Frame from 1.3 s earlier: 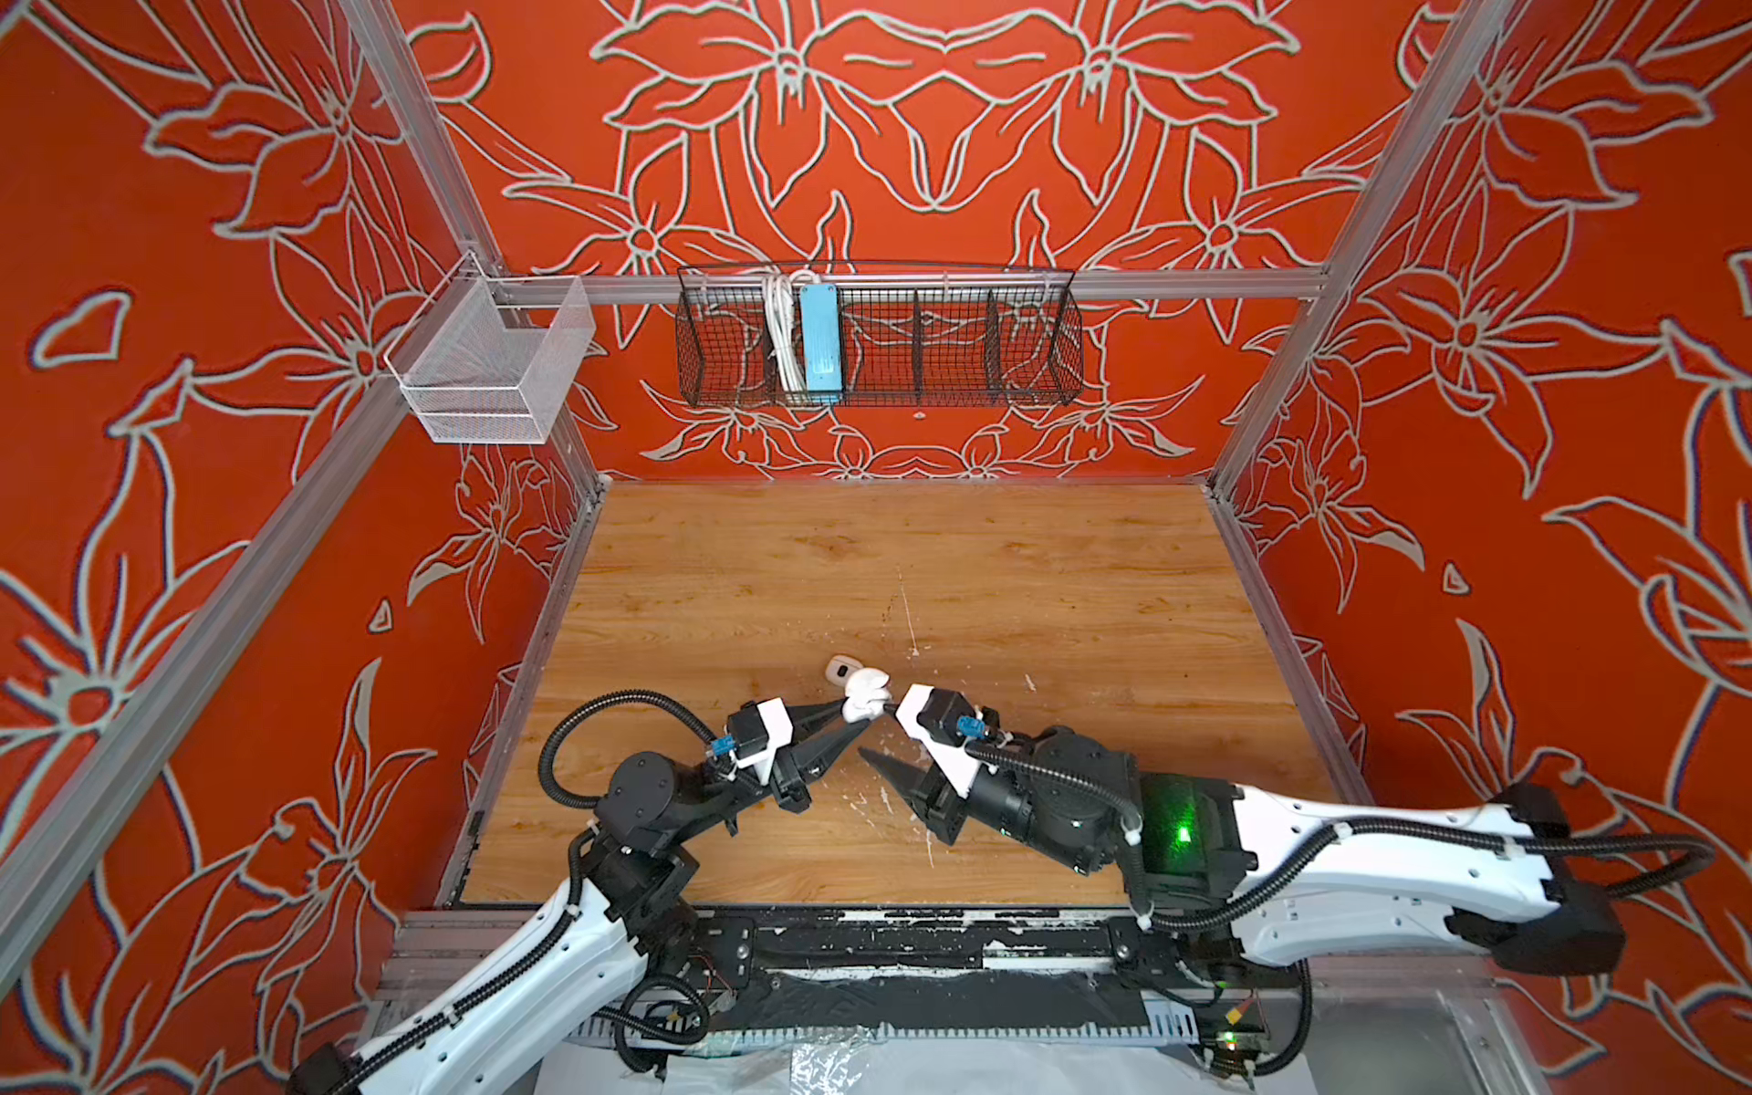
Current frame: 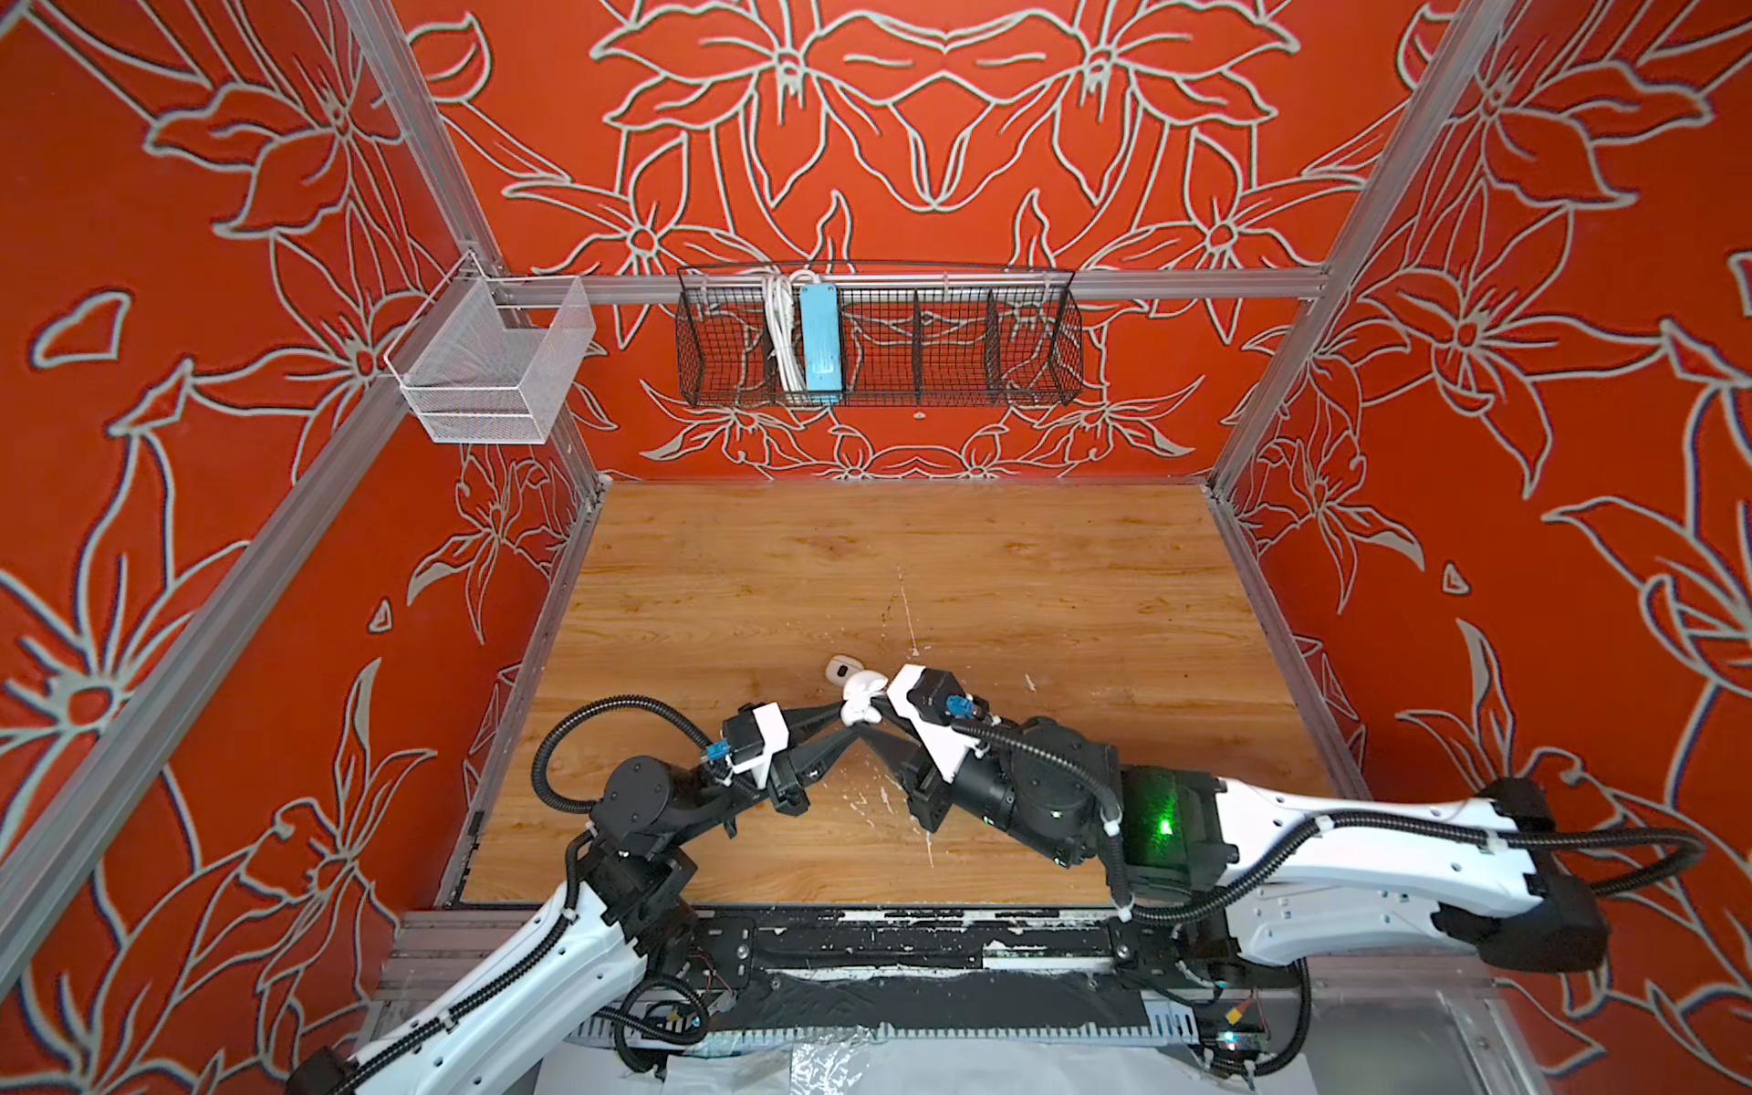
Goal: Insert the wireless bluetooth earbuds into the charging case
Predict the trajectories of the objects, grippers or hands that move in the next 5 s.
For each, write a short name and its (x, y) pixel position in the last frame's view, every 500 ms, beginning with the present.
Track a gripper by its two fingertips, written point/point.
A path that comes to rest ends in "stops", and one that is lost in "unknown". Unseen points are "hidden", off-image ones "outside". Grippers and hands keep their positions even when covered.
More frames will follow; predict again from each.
white charging case: (862, 695) (855, 681) (851, 668) (873, 689) (902, 724) (897, 724) (886, 707) (873, 676) hidden hidden hidden
left gripper: (851, 701)/(865, 720) (843, 689)/(857, 707) (838, 676)/(853, 694) (860, 694)/(872, 714) (892, 723)/(898, 747) (889, 720)/(895, 744) (877, 704)/(887, 724) (869, 679)/(881, 696) (889, 686)/(895, 706) stops
right gripper: (860, 736)/(876, 704) (850, 714)/(870, 693) (844, 714)/(865, 693) (871, 678)/(893, 659) (895, 651)/(916, 635) (878, 687)/(895, 673) (896, 707)/(910, 693) (945, 715)/(957, 700) (1003, 701)/(1011, 682) (1061, 686)/(1064, 664) (1100, 676)/(1101, 651)

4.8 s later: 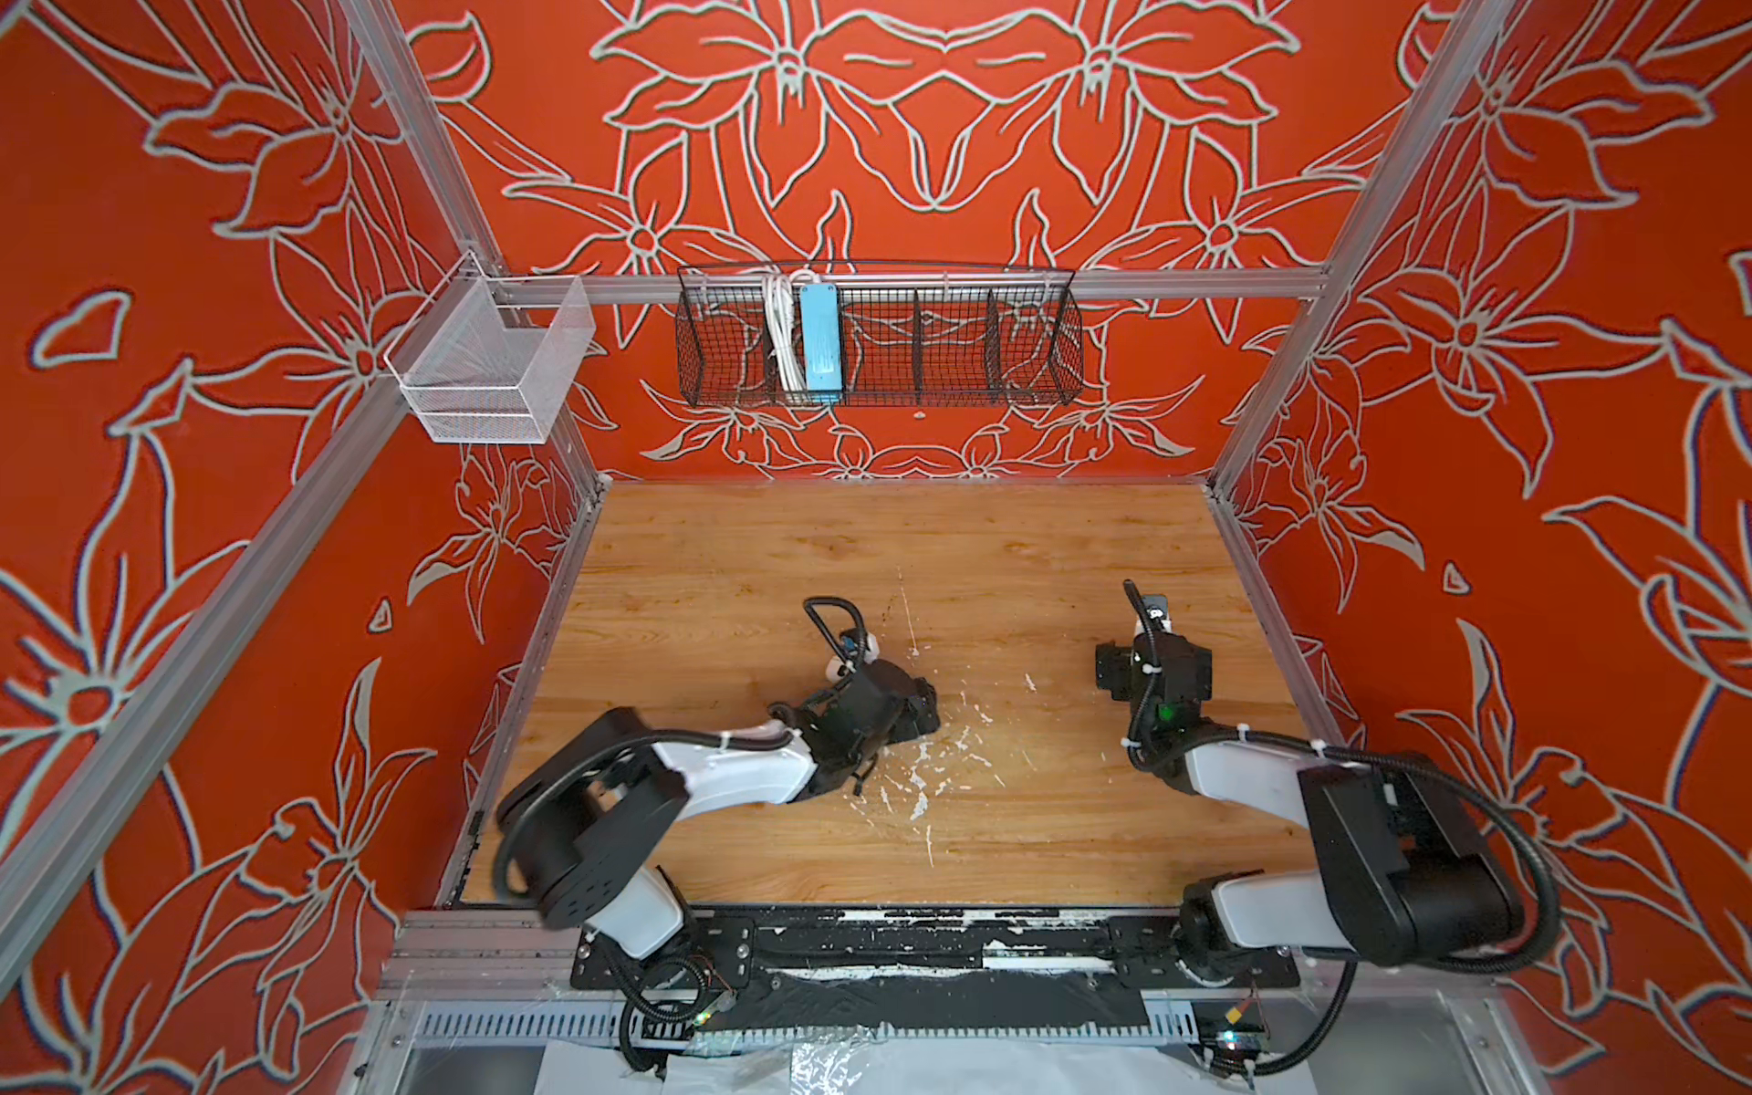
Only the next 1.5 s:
left gripper: (923, 698)/(920, 723) (857, 683)/(855, 709) (792, 669)/(791, 695) (739, 657)/(739, 684)

